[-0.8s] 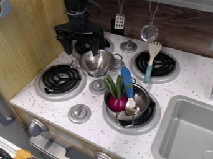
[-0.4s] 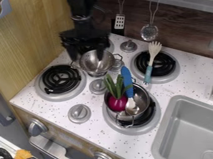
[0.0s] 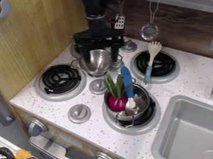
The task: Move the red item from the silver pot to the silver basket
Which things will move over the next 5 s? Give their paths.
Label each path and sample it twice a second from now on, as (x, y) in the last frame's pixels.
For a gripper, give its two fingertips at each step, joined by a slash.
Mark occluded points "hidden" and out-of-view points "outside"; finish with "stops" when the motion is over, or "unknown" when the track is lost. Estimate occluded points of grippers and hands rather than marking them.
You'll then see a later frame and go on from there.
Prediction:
red toy beet with green leaves: (117, 96) (117, 96) (117, 96) (117, 96) (117, 97) (118, 93) (115, 84) (109, 69) (102, 54) (97, 53) (95, 59)
black robot gripper: (87, 63)/(114, 62) (102, 76)/(129, 73) (103, 85)/(130, 82) (111, 90)/(126, 88) (115, 91)/(122, 90) (116, 85)/(123, 85) (114, 76)/(121, 75) (106, 61)/(113, 60) (96, 44)/(103, 44) (89, 46)/(96, 46) (87, 51)/(94, 51)

